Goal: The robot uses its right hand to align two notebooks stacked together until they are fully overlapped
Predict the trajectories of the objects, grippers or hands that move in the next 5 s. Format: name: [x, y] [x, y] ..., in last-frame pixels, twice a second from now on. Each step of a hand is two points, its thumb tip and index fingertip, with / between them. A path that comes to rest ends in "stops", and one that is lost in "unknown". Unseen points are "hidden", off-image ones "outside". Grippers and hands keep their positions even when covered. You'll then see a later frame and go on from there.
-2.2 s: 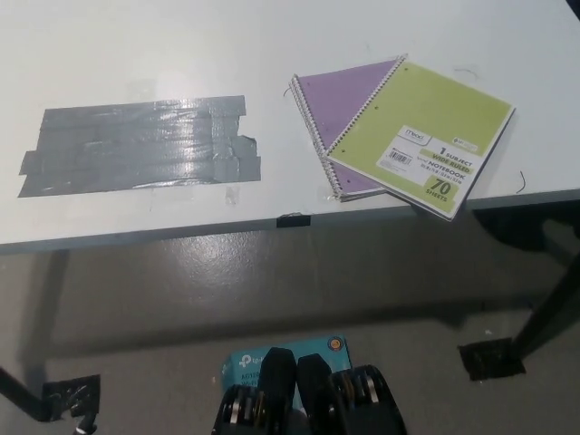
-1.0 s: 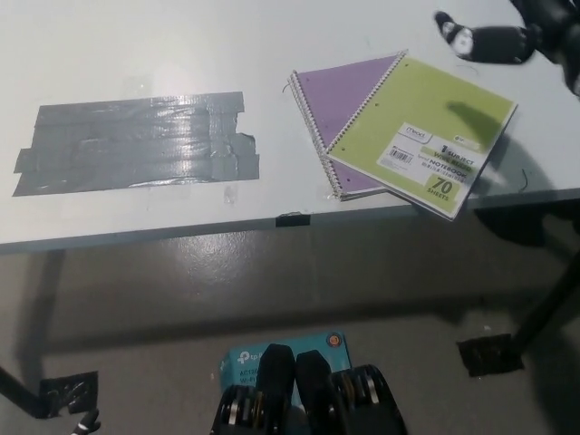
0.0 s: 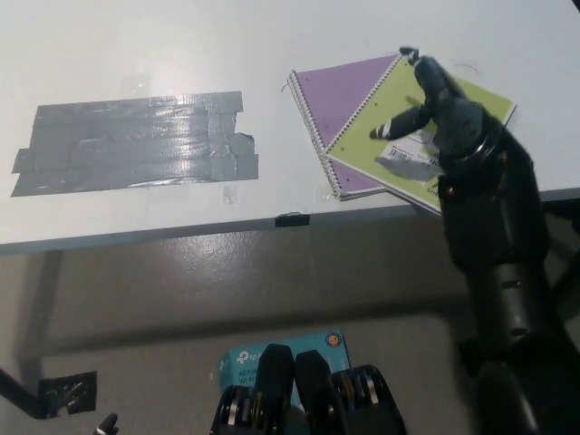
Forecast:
green spiral notebook: [425, 132] [425, 132] [425, 132] [432, 124] [433, 125] [422, 129] [405, 130] [397, 132] [396, 133] [384, 131] [381, 127]
right hand: [372, 135]/[401, 50] [399, 172]/[416, 85] [397, 176]/[421, 92] [411, 169]/[424, 134] [414, 184]/[408, 146] [408, 192]/[399, 152] [401, 196]/[386, 158] [407, 198]/[385, 161] [420, 201]/[391, 164] [418, 196]/[386, 163] [419, 192]/[386, 160]
left hand: [114, 415]/[116, 430] [126, 423]/[125, 433] [129, 425]/[128, 433] [133, 427]/[132, 433] [139, 428]/[138, 433] [140, 428]/[139, 433] [141, 428]/[142, 433] [143, 426]/[146, 433] [146, 423]/[152, 433] [148, 420]/[157, 433] [149, 419]/[158, 432]

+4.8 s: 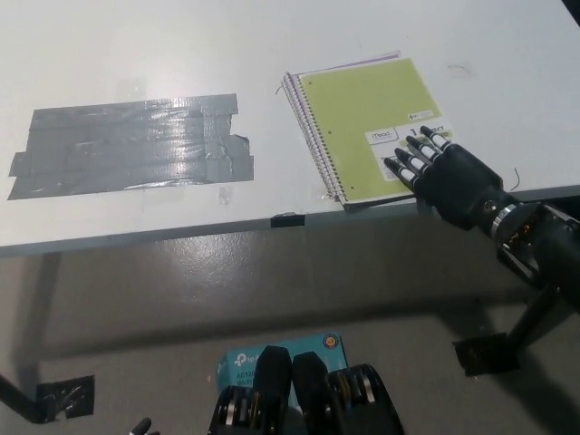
right hand: [418, 192]/[385, 160] [420, 191]/[387, 160] [415, 189]/[382, 158] [412, 187]/[380, 156] [411, 186]/[378, 154] [402, 185]/[372, 149] [407, 121]/[372, 72] [442, 17]/[426, 0] outside outside outside

